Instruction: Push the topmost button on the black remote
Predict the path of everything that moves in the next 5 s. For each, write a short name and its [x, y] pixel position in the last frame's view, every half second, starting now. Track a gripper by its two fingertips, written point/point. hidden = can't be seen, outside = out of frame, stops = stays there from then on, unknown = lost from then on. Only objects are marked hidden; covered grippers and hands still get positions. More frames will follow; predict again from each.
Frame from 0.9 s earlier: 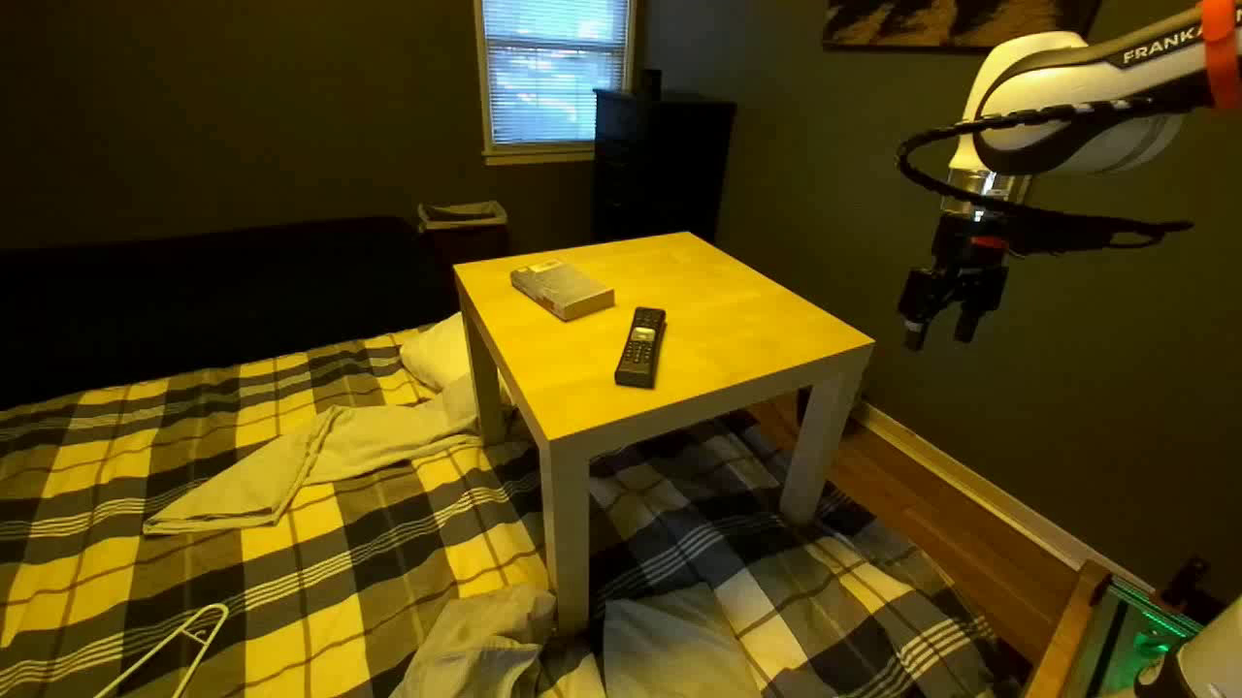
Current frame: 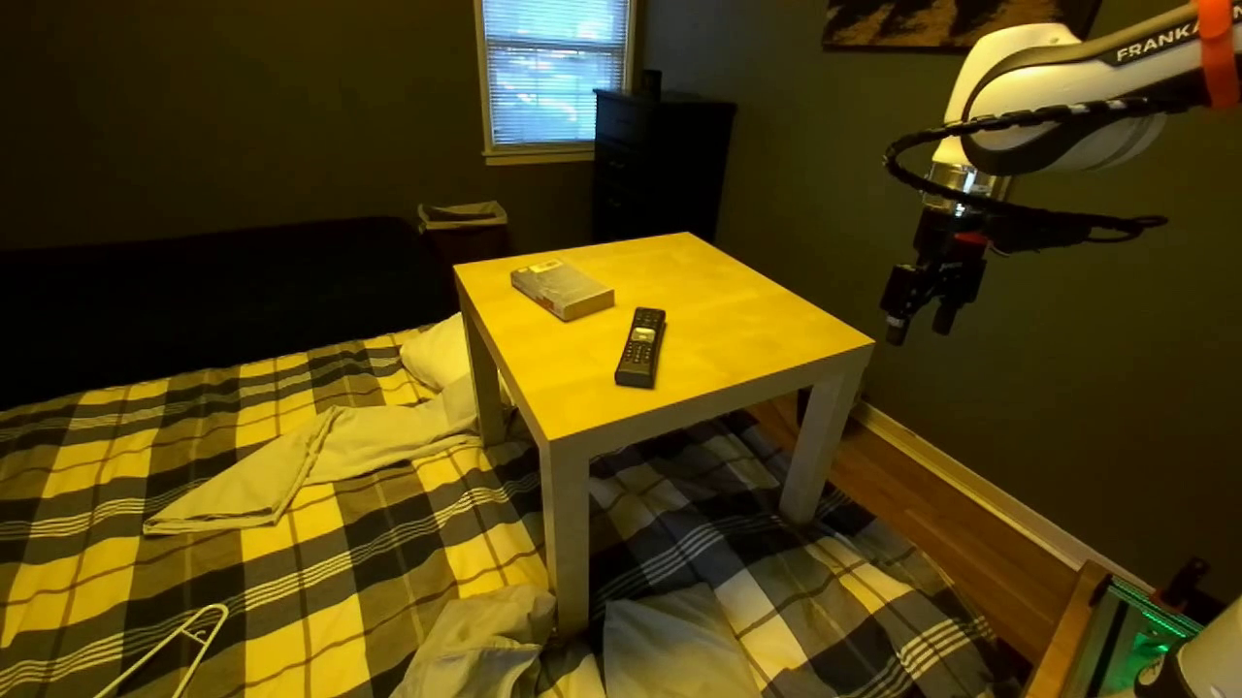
gripper: [938, 332]/[896, 343] [812, 300]/[786, 320] [693, 302]/[686, 309] [655, 295]/[655, 296] [654, 298]/[654, 298] [649, 304]/[648, 304] [649, 304]/[648, 304] [659, 303]/[659, 303] [656, 310]/[656, 310] stops

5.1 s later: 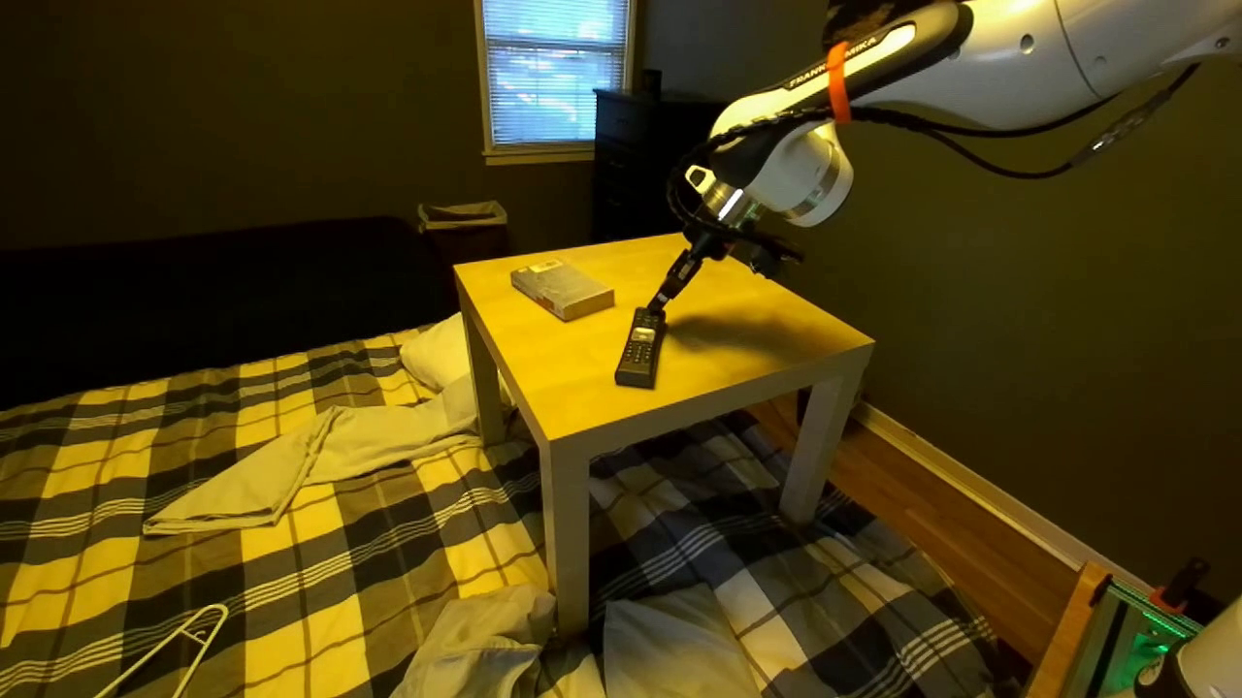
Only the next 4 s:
gripper: [654, 311]/[654, 312] [652, 309]/[652, 309] [652, 310]/[652, 310] [655, 311]/[655, 311] [662, 311]/[662, 311] [662, 310]/[662, 310] [662, 298]/[662, 298] [715, 266]/[708, 271] [785, 256]/[759, 266]

